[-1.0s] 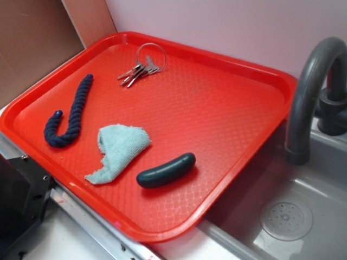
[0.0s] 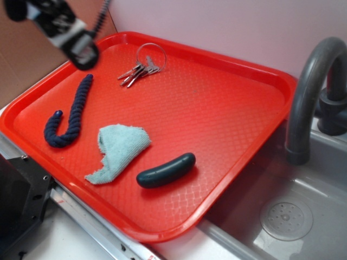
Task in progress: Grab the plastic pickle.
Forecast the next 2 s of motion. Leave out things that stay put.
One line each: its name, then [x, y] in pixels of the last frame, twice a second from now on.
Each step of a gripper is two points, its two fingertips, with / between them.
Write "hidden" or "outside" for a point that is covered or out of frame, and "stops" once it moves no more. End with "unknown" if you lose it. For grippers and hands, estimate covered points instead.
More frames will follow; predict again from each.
robot's right gripper: [73, 37]/[96, 57] [131, 87]/[151, 114] [152, 124]/[173, 155] [160, 166]/[181, 200] [159, 172]/[176, 201]

